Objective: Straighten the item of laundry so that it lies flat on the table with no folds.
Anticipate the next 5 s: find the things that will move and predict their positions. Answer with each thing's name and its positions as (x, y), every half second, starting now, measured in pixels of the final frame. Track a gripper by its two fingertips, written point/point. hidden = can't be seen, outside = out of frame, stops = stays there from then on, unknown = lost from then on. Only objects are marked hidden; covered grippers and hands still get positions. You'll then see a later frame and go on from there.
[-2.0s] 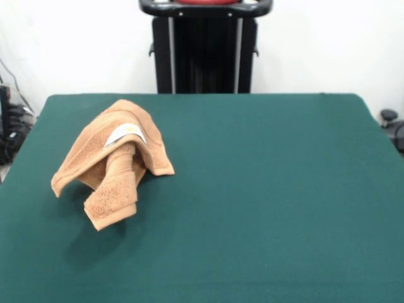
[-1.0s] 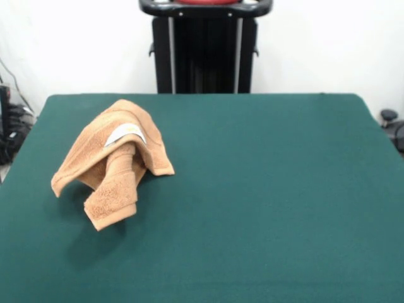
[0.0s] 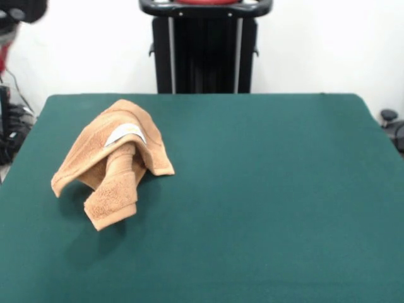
gripper: outside (33, 136)/(35, 112) (76, 160)/(75, 135) (103, 168)/(102, 143) (108, 170)/(108, 145) (87, 146)/(89, 121) (89, 130)/(92, 107) (114, 140)/(115, 116) (114, 150)/(116, 127) (113, 154)/(115, 132) (131, 168)/(133, 146)

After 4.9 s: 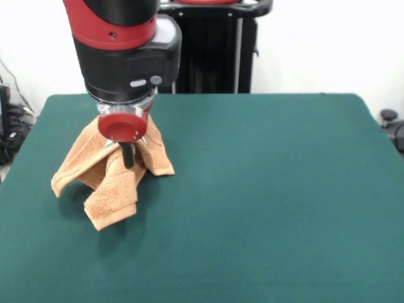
gripper: (127, 164)/(129, 142) (149, 177)/(150, 155) (156, 171)/(157, 150) (163, 156)/(163, 134) (157, 141)/(158, 119) (140, 136)/(141, 115) (133, 133)/(135, 112) (137, 136)/(140, 116) (137, 141)/(140, 121) (133, 135)/(137, 116) (137, 115)/(142, 97)

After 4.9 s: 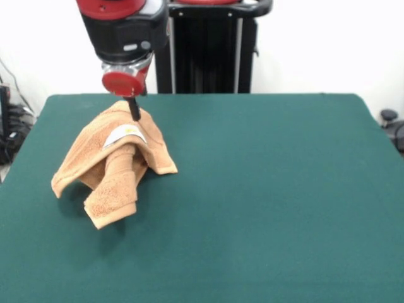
gripper: (135, 118)/(141, 100) (133, 115)/(139, 97) (114, 123)/(120, 104) (97, 126)/(105, 107) (99, 138)/(107, 118) (98, 167)/(107, 148) (100, 182)/(110, 164) (99, 180)/(108, 162) (90, 176)/(101, 158) (102, 170)/(111, 152) (102, 170)/(111, 152)

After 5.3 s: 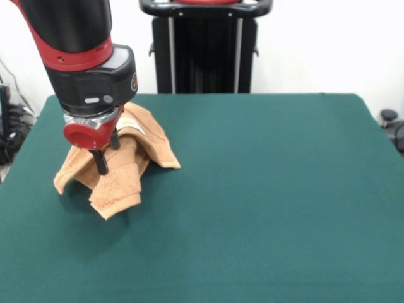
gripper: (103, 171)/(112, 153) (106, 170)/(114, 151) (129, 175)/(136, 156) (152, 167)/(158, 147) (157, 163)/(162, 143) (142, 128)/(145, 108) (69, 70)/(74, 50) (33, 61)/(42, 41) (33, 73)/(42, 53) (20, 117)/(31, 98) (37, 147)/(48, 129)

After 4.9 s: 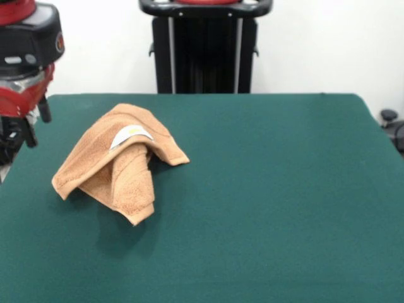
orange towel: (121, 160) (121, 160) (124, 162) (131, 167) stops
gripper: (32, 144)/(43, 126) (68, 162)/(77, 144) (99, 180)/(106, 161) (115, 188)/(121, 168) (107, 192)/(114, 173) (89, 197)/(98, 178) (84, 208)/(95, 190) (87, 215)/(97, 196) (89, 212)/(98, 193) (104, 190)/(110, 171) (109, 178)/(114, 158)

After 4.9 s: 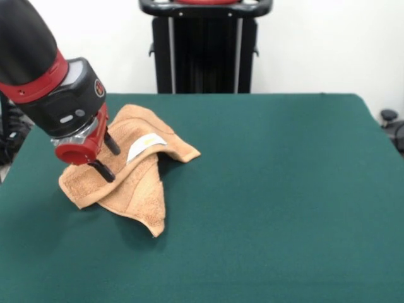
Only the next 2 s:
gripper: (111, 179)/(115, 159) (107, 177)/(111, 157) (111, 187)/(115, 166) (110, 192)/(114, 171) (98, 189)/(103, 168)

